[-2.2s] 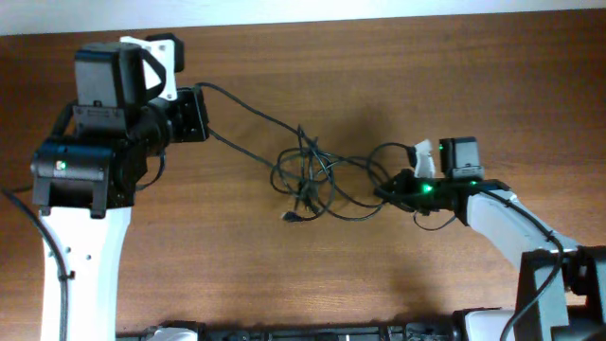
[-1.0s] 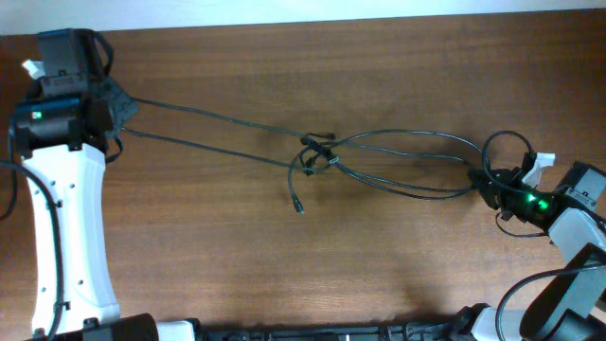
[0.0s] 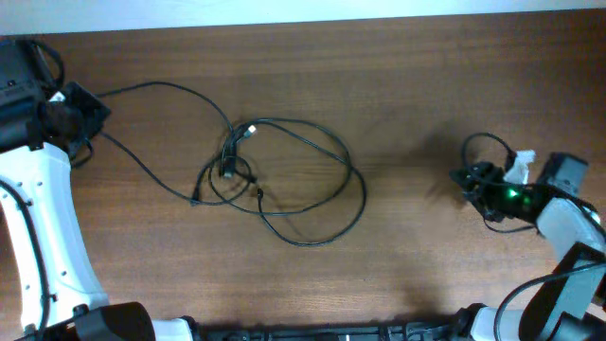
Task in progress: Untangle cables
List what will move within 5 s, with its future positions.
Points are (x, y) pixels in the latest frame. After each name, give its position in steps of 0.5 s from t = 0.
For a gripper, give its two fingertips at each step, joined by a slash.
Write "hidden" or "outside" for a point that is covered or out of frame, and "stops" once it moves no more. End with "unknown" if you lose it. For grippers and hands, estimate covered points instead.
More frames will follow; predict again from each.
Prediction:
black cable with silver plug: (172, 137) (213, 123) (230, 133) (232, 133) (245, 130) (214, 135) (207, 136) (239, 136) (259, 140) stops
black cable with gold plugs: (289, 185) (289, 185) (289, 185) (291, 185) (307, 180) stops
thin black cable: (279, 166) (279, 166) (279, 166) (283, 168) (336, 153) (384, 152) (375, 155) (350, 152) stops
robot's left gripper: (92, 121)/(92, 121) (182, 104)/(182, 104) (205, 105)/(205, 105) (205, 106)/(205, 106) (198, 114)/(198, 114) (142, 122)/(142, 122) (142, 124)/(142, 124) (208, 120)/(208, 120) (230, 121)/(230, 121) stops
robot's right gripper: (451, 172)/(463, 191) (354, 180)/(373, 182) (275, 218)/(299, 186) (271, 216)/(274, 210) (366, 142)/(366, 142) (471, 154)/(471, 154) (444, 158)/(448, 160) (349, 173)/(381, 172) (295, 174)/(326, 166) (347, 184)/(390, 180) (320, 169)/(355, 155)

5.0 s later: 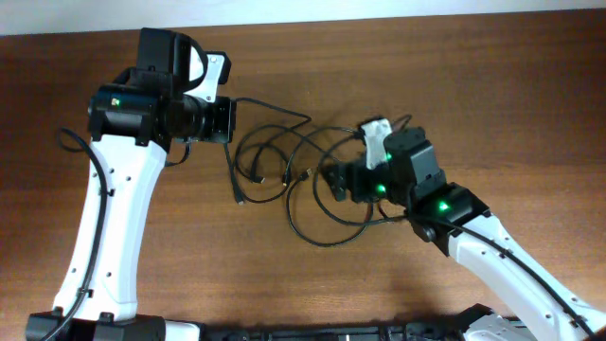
black cable with silver plug: (259, 140) (259, 140) (259, 140) (259, 136) (252, 126) (229, 107) (182, 83) (186, 98) (177, 110) (164, 108) hidden
black cable with gold plugs: (308, 182) (308, 182) (308, 182) (308, 178) (348, 172) (398, 170) (376, 193) (371, 219) (375, 193) (369, 188) (369, 188)
thin black cable: (348, 153) (352, 153) (351, 152) (350, 149) (382, 165) (426, 195) (435, 224) (443, 245) (449, 228) stops
robot's left gripper: (231, 121)/(231, 121) (234, 120)/(234, 120) (235, 118)/(235, 118) (235, 116)/(235, 116) (203, 102)/(203, 102) (176, 85)/(176, 85) (121, 56)/(121, 56) (112, 63)/(112, 63) (97, 66)/(97, 66) (73, 74)/(73, 74) outside
robot's right gripper: (320, 169)/(355, 155) (303, 162)/(334, 135) (312, 157)/(331, 120) (308, 147)/(316, 128) (338, 123)/(338, 123) (435, 127)/(435, 126) (387, 157)/(388, 157) (383, 183)/(383, 182) (358, 156)/(394, 151) (352, 163)/(389, 158) (352, 163)/(389, 158)

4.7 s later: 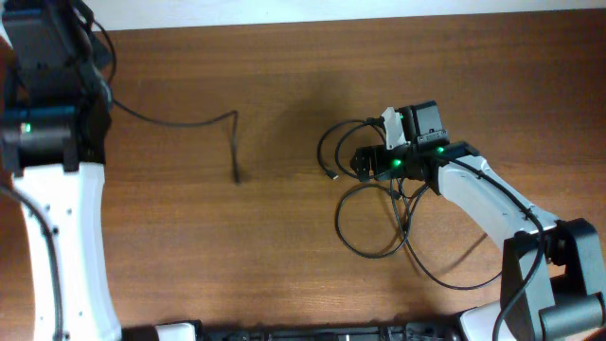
black cable with silver plug: (156, 104) hidden (57, 109) (63, 113) (92, 117) (99, 118) stops
robot's left gripper: (50, 40)/(50, 40) outside (62, 86)/(62, 86) (54, 136)/(79, 101) outside/(20, 27) (106, 109)/(136, 68) (184, 157)/(224, 129) (240, 155)/(287, 141) (317, 161)/(361, 163) (356, 216)/(386, 251) (382, 244)/(404, 284)
robot's right gripper: (352, 163)/(389, 158) (352, 163)/(389, 158) (352, 163)/(389, 158) (352, 163)/(389, 158) (352, 163)/(389, 158) (352, 163)/(389, 158) (351, 161)/(388, 156) (415, 113)/(459, 118) (464, 138)/(510, 153) (471, 140)/(520, 155) (510, 140)/(555, 168)

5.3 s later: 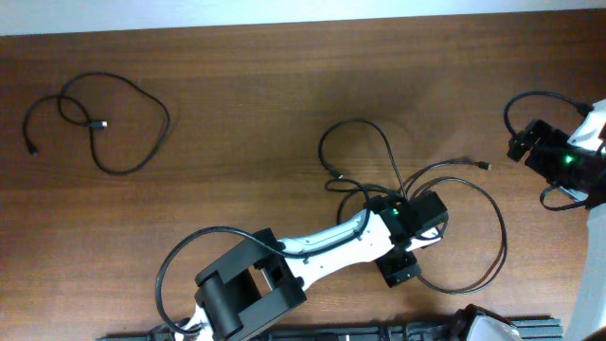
black cable with gold plugs: (369, 188) (369, 188) (369, 187) (365, 172) hidden hidden (43, 208) (51, 226) (52, 227) (52, 226) (8, 223)
robot's left gripper: (381, 238)/(401, 274) (384, 238)/(397, 263) (385, 243)/(393, 259) (383, 246)/(383, 246) (324, 126)/(324, 126) (140, 89)/(140, 89) (31, 170)/(31, 170) (59, 184)/(59, 184) (65, 196)/(65, 196) (47, 180)/(47, 180) outside
robot's right gripper: (512, 140)/(557, 169) (511, 142)/(555, 171) (511, 142)/(555, 171) (511, 143)/(555, 172) (511, 143)/(555, 172) (505, 143)/(547, 172) (499, 143)/(539, 172) stops

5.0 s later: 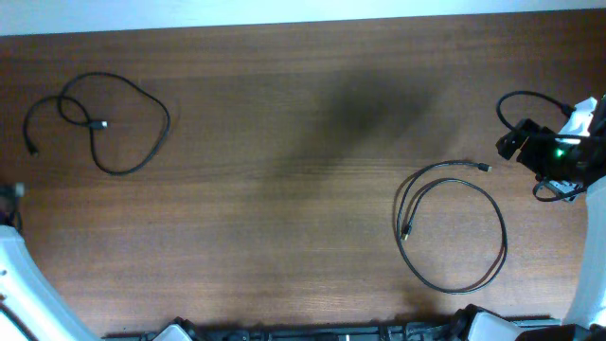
black cable with gold plugs: (5, 223) (33, 222) (18, 208) (51, 206) (78, 201) (78, 201) (75, 211) (68, 237) (68, 230) stops
robot's left gripper: outside (14, 197)/(14, 197) outside (5, 190)/(8, 154) (28, 172)/(43, 125) (83, 155)/(113, 145) (91, 169)/(91, 169) (28, 199)/(28, 199) (12, 203)/(11, 196) (3, 206)/outside (109, 119)/(128, 80)
robot's right gripper: (499, 143)/(539, 172) (497, 146)/(538, 175) (497, 147)/(538, 176) (497, 147)/(538, 176) (497, 147)/(537, 176) (497, 147)/(537, 177) (492, 151)/(531, 180) (491, 152)/(530, 181) stops

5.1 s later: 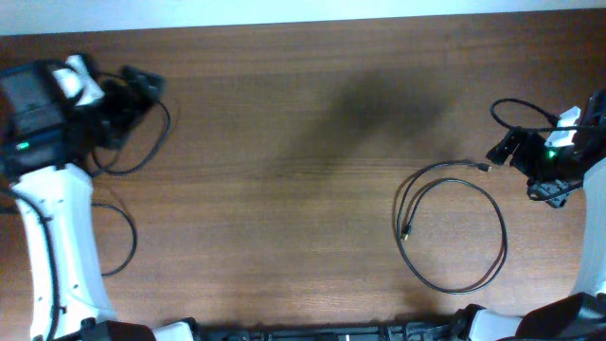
thin black cable: (448, 224) (448, 224) (448, 224) (448, 224) (448, 224) (448, 224) (449, 225) (449, 225) (448, 227) (448, 228) (418, 211)
robot's left gripper: (138, 114)/(163, 81) (245, 130)/(292, 122) (324, 161)/(368, 175) (384, 188)/(420, 208) (380, 190)/(415, 214) (384, 196)/(414, 220) (388, 199)/(422, 226) (397, 192)/(435, 217) (399, 192)/(436, 215) (412, 203)/(413, 204) (382, 185)/(382, 185)

